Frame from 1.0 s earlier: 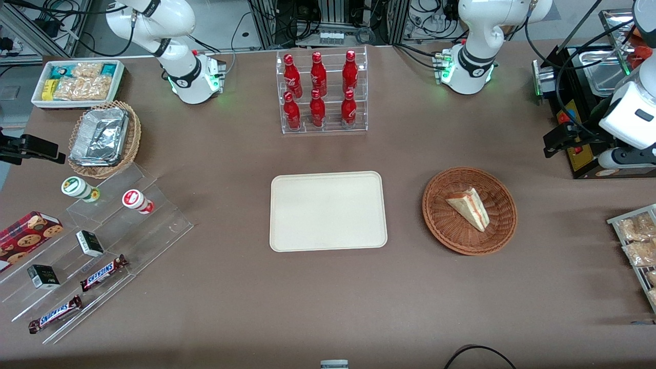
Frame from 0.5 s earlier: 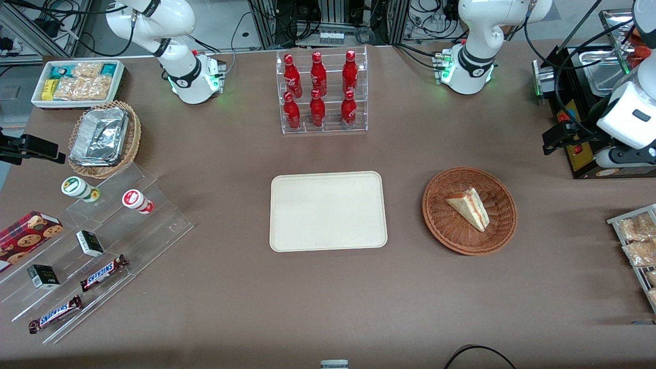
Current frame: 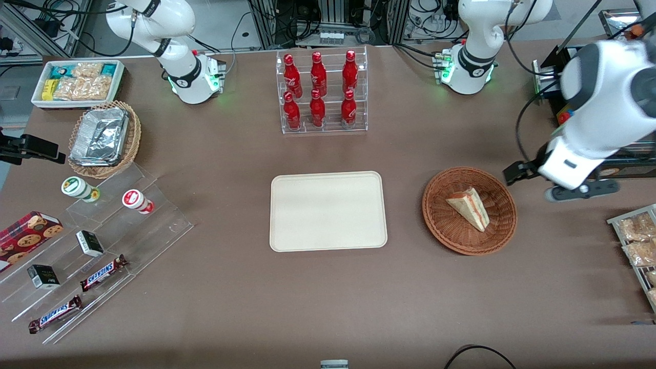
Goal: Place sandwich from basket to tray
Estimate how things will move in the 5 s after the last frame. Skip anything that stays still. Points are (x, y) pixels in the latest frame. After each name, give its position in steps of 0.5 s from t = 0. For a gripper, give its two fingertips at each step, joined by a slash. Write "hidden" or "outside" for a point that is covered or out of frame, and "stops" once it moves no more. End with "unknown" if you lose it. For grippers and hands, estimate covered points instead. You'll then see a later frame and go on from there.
triangular sandwich: (469, 208) (469, 208) (469, 208) (469, 208) (471, 206) (477, 193) (395, 196) (335, 203) (325, 208) stops
gripper: (510, 182)/(545, 177) (484, 197)/(509, 182) (469, 201)/(489, 185) (460, 205)/(480, 189) (465, 203)/(474, 196) (473, 179)/(478, 176) (388, 175)/(394, 174) (332, 183)/(336, 183) (322, 193)/(327, 193) (319, 196)/(329, 196) (315, 191)/(347, 187)

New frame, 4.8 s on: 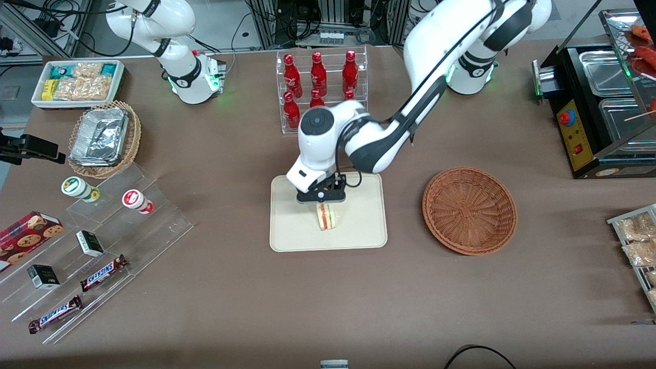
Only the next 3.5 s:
gripper: (310, 196)/(331, 195) (350, 187)/(384, 177) (440, 175)/(475, 162) (510, 160)/(549, 155) (529, 133)/(570, 133) (546, 143)/(587, 145) (548, 163)/(592, 165) (545, 156)/(589, 159)

